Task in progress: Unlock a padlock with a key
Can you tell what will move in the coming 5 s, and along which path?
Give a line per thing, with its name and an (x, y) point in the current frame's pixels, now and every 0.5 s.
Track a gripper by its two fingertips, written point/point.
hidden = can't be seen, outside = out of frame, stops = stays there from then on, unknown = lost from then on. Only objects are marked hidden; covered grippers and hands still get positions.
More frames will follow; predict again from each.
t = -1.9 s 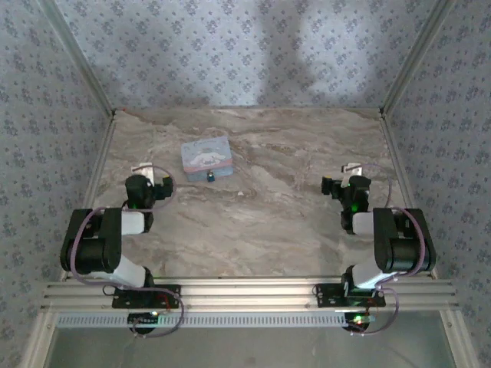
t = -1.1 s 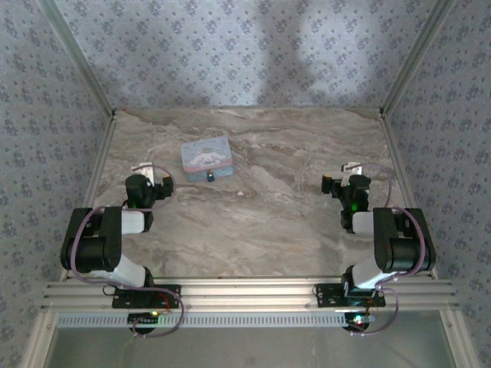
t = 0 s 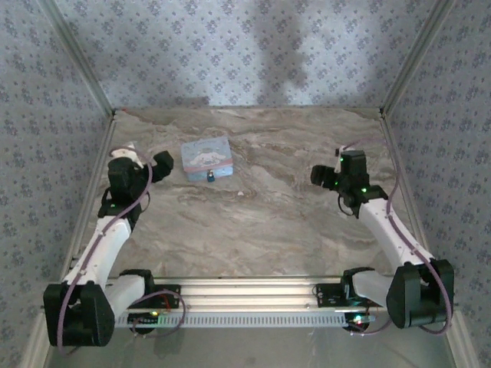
small silver key: (302, 215) (302, 215) (302, 215) (302, 215) (302, 215) (302, 215) hidden hidden hidden hidden (255, 179)
robot's left gripper: (142, 163)/(165, 152) (175, 171)/(196, 163) (174, 172)/(195, 164) (174, 172)/(195, 164) (173, 172)/(195, 164) (174, 172)/(195, 164) (195, 169)/(211, 161) (233, 172)/(241, 159) (248, 174)/(254, 163) (255, 177)/(259, 163) (258, 177)/(260, 162)
robot's right gripper: (318, 170)/(340, 174) (301, 209)/(316, 210) (299, 211)/(309, 211) (301, 214)/(308, 214) (304, 214)/(306, 214) (304, 214)/(304, 214) (290, 195)/(290, 195) (273, 173)/(273, 173) (266, 172)/(266, 172) (262, 169)/(262, 169) (256, 170)/(256, 170)

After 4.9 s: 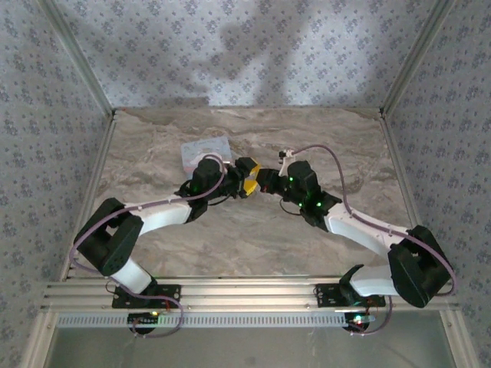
small silver key: (255, 179) hidden hidden hidden (250, 171) (250, 168) (248, 165) (249, 165) hidden hidden hidden
robot's left gripper: (257, 179)/(260, 163) (258, 176)/(259, 163) (257, 173)/(257, 165) (256, 171)/(256, 169) (254, 169)/(254, 169) (251, 153)/(251, 152) stops

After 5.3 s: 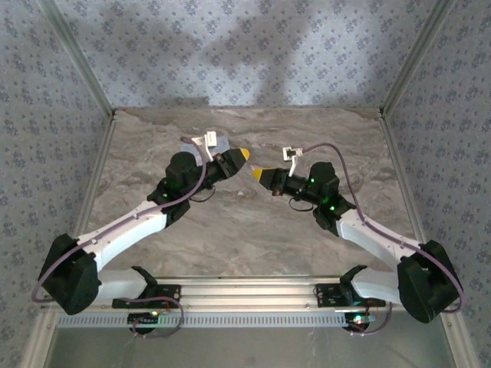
light blue tin box: (207, 159) (207, 159) (208, 159) (209, 159) (226, 168) (242, 173) stops
small teal padlock: hidden (210, 177) (211, 177) (211, 178) (221, 186) (234, 192) (234, 192) (234, 192) (234, 192) (234, 192) hidden
small silver key: (252, 168) (268, 185) hidden hidden hidden hidden (269, 190) (255, 180) (246, 174) stops
robot's left gripper: (242, 151)/(246, 149) (222, 151)/(240, 149) (222, 152)/(242, 155) (226, 154)/(246, 158) (242, 168)/(261, 174) (257, 176)/(276, 184) (224, 167)/(247, 172) (197, 186)/(220, 189) (211, 188)/(226, 188) (220, 190)/(233, 192) (228, 189)/(239, 192)
robot's right gripper: (255, 170)/(255, 170) (269, 184)/(269, 184) (278, 192)/(279, 192) (284, 193)/(284, 193) (297, 190)/(298, 190) (301, 194)/(301, 194) (283, 196)/(283, 196) (252, 178)/(252, 178) (248, 175)/(248, 175) stops

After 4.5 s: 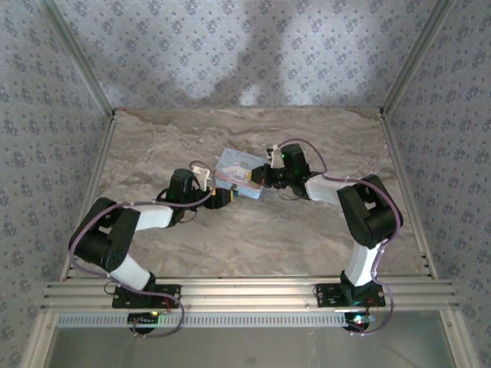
small teal padlock: (234, 192) hidden hidden hidden hidden hidden hidden hidden (243, 193) stops
small silver key: (247, 174) (247, 174) (247, 174) (247, 174) (247, 174) (247, 174) (249, 176) (258, 185) (260, 204) (255, 205) (253, 204)
robot's left gripper: (220, 190)/(233, 192) (228, 189)/(239, 192) (230, 189)/(241, 192) (233, 188)/(242, 191) (237, 190)/(244, 192) (238, 189)/(243, 190) (239, 189)/(243, 190) (242, 193)/(245, 192) (242, 196)/(245, 194) stops
robot's right gripper: (248, 175)/(248, 175) (248, 175)/(248, 175) (248, 175)/(248, 175) (248, 175)/(248, 175) (248, 175)/(248, 175) (248, 175)/(249, 176) (250, 177)/(250, 177) (260, 187)/(260, 187) (261, 207)/(261, 206) (255, 209)/(256, 209) (253, 207)/(254, 207)

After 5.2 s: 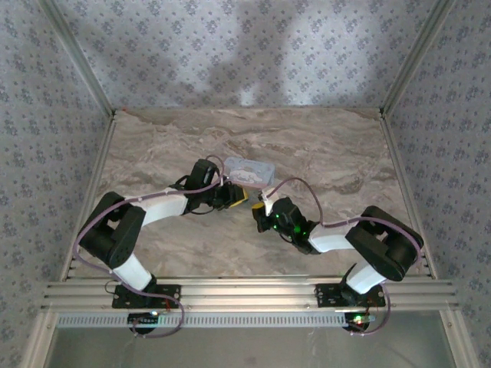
small silver key: (252, 203) (251, 202) (249, 200) (249, 199) (249, 197) (249, 194) (248, 192) (250, 196) (250, 199) (247, 201) (244, 202)
robot's right gripper: (253, 206)/(253, 206) (252, 205)/(252, 205) (250, 203)/(251, 203) (250, 202)/(250, 202) (249, 199)/(249, 199) (249, 196)/(249, 196) (247, 194)/(248, 193) (250, 198)/(250, 198) (251, 201)/(252, 201) (250, 202)/(250, 202) (245, 201)/(245, 201)

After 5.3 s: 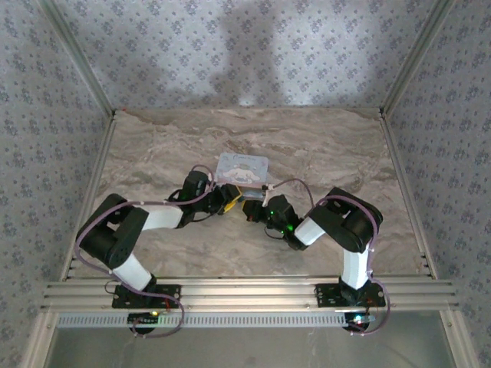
robot's right gripper: (243, 201)/(243, 201) (240, 200)/(241, 200) (239, 200)/(240, 200) (238, 199)/(238, 199) (238, 197)/(239, 198) (243, 194)/(248, 198) (250, 193)/(263, 189) (250, 210)/(260, 193) (242, 212)/(248, 199) (240, 205)/(244, 198) (240, 203)/(242, 198)

